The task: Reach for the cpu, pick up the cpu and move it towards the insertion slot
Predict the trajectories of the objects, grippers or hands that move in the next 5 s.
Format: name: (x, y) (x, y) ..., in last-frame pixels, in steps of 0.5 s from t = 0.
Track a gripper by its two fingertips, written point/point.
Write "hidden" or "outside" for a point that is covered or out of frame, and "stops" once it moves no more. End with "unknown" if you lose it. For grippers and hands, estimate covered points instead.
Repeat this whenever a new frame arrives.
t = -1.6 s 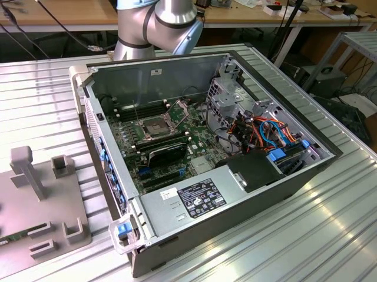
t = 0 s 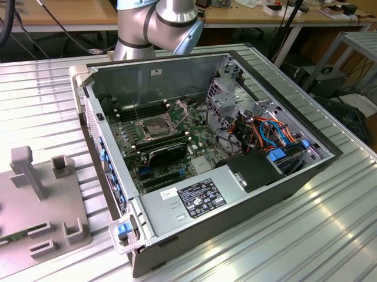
gripper: outside outside outside (0, 141)/outside (3, 141)/outside (7, 140)/outside (10, 139)/outside (13, 139)/outside (18, 138)/outside (21, 137)/outside (25, 136)/outside

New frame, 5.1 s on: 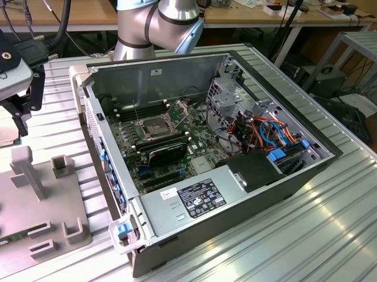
square silver CPU chip: (0, 134) (0, 134) (1, 134) (3, 133) (6, 133) (8, 132) (11, 132) (13, 132) (15, 131) (17, 131) (19, 131)
gripper: (25, 136)/outside (25, 136)/outside (26, 136)/outside (28, 136)/outside (31, 135)/outside (33, 135)/outside (35, 134)/outside (38, 134)/outside (40, 133)/(1, 140) (42, 133)/(4, 140) (44, 133)/(5, 139)

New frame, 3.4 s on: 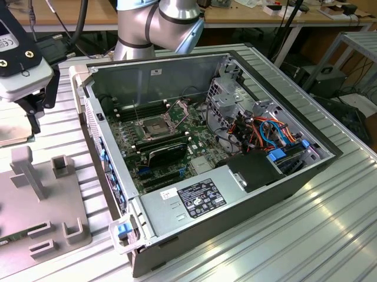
square silver CPU chip: (13, 132) (15, 131) (16, 131) (18, 131) (20, 130) (21, 130) (22, 130) (23, 129) (25, 129) (26, 129) (28, 128)
gripper: (38, 134)/outside (40, 133)/(1, 140) (42, 133)/(3, 140) (43, 133)/(5, 139) (45, 132)/(6, 139) (45, 132)/(7, 139) (46, 132)/(8, 139) (48, 132)/(10, 139) (49, 131)/(12, 138) stops

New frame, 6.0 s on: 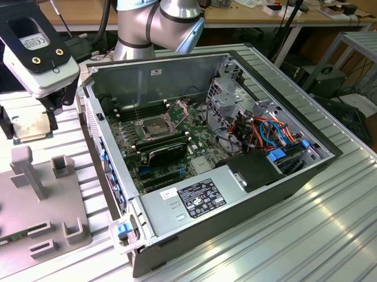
square silver CPU chip: (31, 127) (33, 127) (35, 127) (37, 127) (39, 126) (41, 126) (44, 125) (47, 125) (49, 124) (54, 123) (58, 122)
gripper: (55, 130)/(18, 137) (56, 130)/(19, 137) (58, 130)/(21, 136) (60, 129)/(23, 136) (61, 129)/(25, 135) (63, 129)/(27, 135) (64, 128)/(29, 135) (67, 128)/(31, 134) (70, 127)/(35, 133) (74, 126)/(39, 133) (78, 126)/(44, 132)

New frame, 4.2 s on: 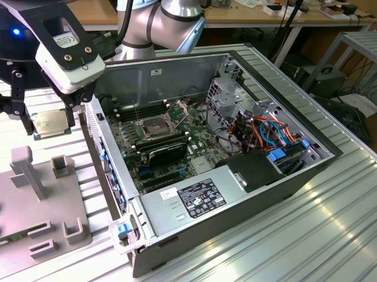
square silver CPU chip: (51, 124) (56, 123) (60, 122) (65, 121) (70, 120) (75, 119) (82, 118) (92, 116) (102, 114) (112, 112) (123, 110)
gripper: (71, 127)/(36, 133) (76, 126)/(41, 132) (80, 125)/(46, 131) (85, 124)/(51, 130) (89, 124)/(56, 129) (93, 123)/(60, 128) (97, 122)/(65, 127) (102, 121)/(71, 126) (116, 118)/(86, 123) (127, 116)/(98, 121) (137, 114)/(110, 119)

